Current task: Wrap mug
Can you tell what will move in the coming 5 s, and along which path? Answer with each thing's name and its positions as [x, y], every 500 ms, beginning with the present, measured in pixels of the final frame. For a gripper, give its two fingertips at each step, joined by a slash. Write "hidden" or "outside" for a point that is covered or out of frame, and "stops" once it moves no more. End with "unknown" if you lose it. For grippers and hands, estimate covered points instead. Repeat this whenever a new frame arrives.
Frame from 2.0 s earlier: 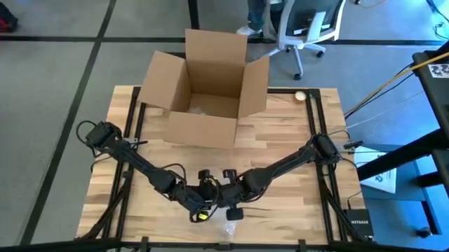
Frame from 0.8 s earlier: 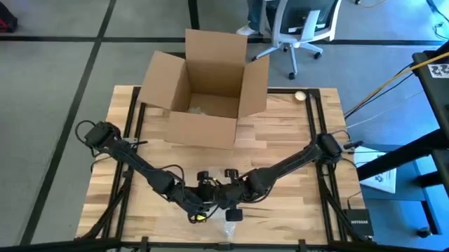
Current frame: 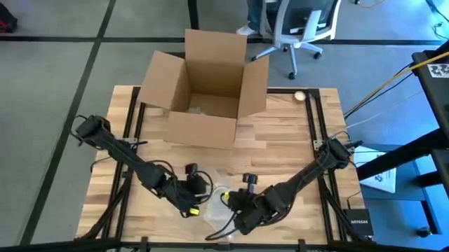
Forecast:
left gripper: [205, 200]/[209, 184] [177, 197]/[180, 184] [165, 204]/[166, 195] [167, 208]/[168, 197] [173, 212]/[175, 200] [190, 208]/[192, 198] [209, 202]/[210, 196] [229, 197]/[229, 194] [229, 197]/[229, 194] [228, 197]/[228, 194] [225, 199]/[225, 195]
right gripper: [226, 204]/[229, 193] [249, 213]/[255, 201] [243, 220]/[248, 208] [240, 227]/[240, 214] [239, 230]/[238, 217] [237, 226]/[236, 216] [233, 221]/[233, 214] [230, 216]/[230, 213] [227, 205]/[227, 202] [224, 197]/[225, 194] [224, 199]/[224, 195]

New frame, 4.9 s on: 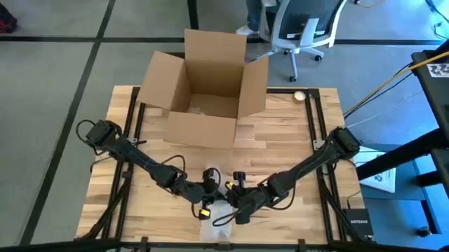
left gripper: [226, 199]/[226, 195] [220, 199]/[220, 196] [224, 196]/[224, 193] [229, 194]/[229, 191] [227, 197]/[226, 190] [221, 200]/[216, 184] [229, 197]/[227, 183] [224, 197]/[222, 183] [220, 196]/[217, 184] [220, 196]/[218, 187] [220, 197]/[219, 191]

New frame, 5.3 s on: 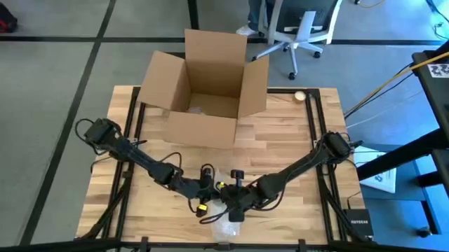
left gripper: [220, 197]/[220, 193] [220, 197]/[220, 193] [219, 197]/[218, 193] [216, 196]/[215, 193] [214, 196]/[213, 193] [213, 195]/[213, 193] [212, 198]/[212, 194] [208, 203]/[208, 199] [210, 208]/[210, 205] [211, 202]/[210, 199] [217, 190]/[216, 186]
right gripper: [220, 197]/[220, 194] [218, 198]/[218, 194] [215, 200]/[215, 193] [212, 200]/[212, 193] [218, 206]/[218, 198] [228, 215]/[229, 205] [230, 218]/[231, 207] [221, 209]/[220, 198] [223, 201]/[223, 193] [232, 204]/[232, 195] [239, 213]/[239, 204]

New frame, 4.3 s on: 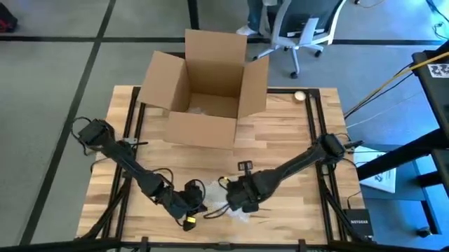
left gripper: [207, 210]/[206, 207] [217, 189]/[216, 186] [218, 191]/[216, 186] [218, 192]/[217, 186] [219, 193]/[218, 187] [211, 202]/[206, 189] [218, 199]/[216, 186] [222, 198]/[221, 186] [220, 197]/[218, 186] [218, 196]/[216, 186] [222, 196]/[222, 191]
right gripper: [226, 197]/[227, 189] [240, 213]/[241, 204] [238, 212]/[238, 202] [234, 210]/[233, 200] [221, 201]/[221, 195] [219, 199]/[219, 194] [219, 199]/[219, 194] [221, 198]/[221, 193] [219, 199]/[219, 194] stops

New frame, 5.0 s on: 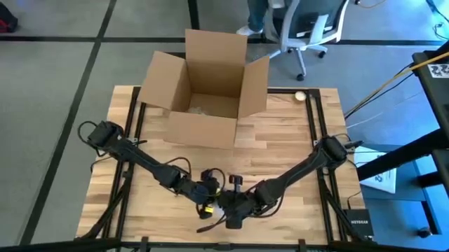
clear bubble wrap sheet: [220, 200] [220, 200] [220, 200] [219, 200] [219, 200] [218, 200] [215, 200] [213, 200] stops
left gripper: [222, 196]/[222, 191] [222, 197]/[222, 193] [222, 197]/[222, 193] [222, 197]/[222, 193] [222, 197]/[222, 193] [221, 197]/[221, 193] [219, 197]/[219, 193] [217, 197]/[217, 191] [214, 196]/[215, 187] [204, 193]/[206, 181] [196, 194]/[196, 187]
right gripper: [217, 201]/[217, 196] [221, 199]/[221, 194] [226, 211]/[227, 203] [224, 207]/[224, 199] [222, 204]/[223, 198] [222, 204]/[223, 197] [217, 202]/[218, 196] [214, 200]/[215, 194] stops

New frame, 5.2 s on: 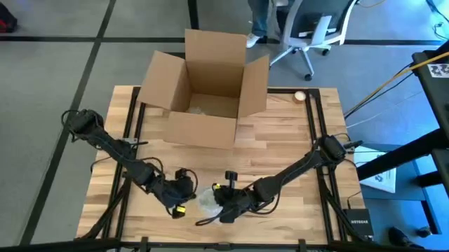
clear bubble wrap sheet: [211, 201] [215, 200] [218, 200] stops
left gripper: [196, 198]/[194, 193] [203, 200]/[202, 196] [210, 201]/[209, 197] [213, 201]/[212, 197] [212, 201]/[211, 198] [212, 202]/[211, 198] [212, 202]/[211, 198] [212, 202]/[211, 198] [211, 201]/[211, 197] [209, 198]/[208, 194] [207, 195]/[206, 191]

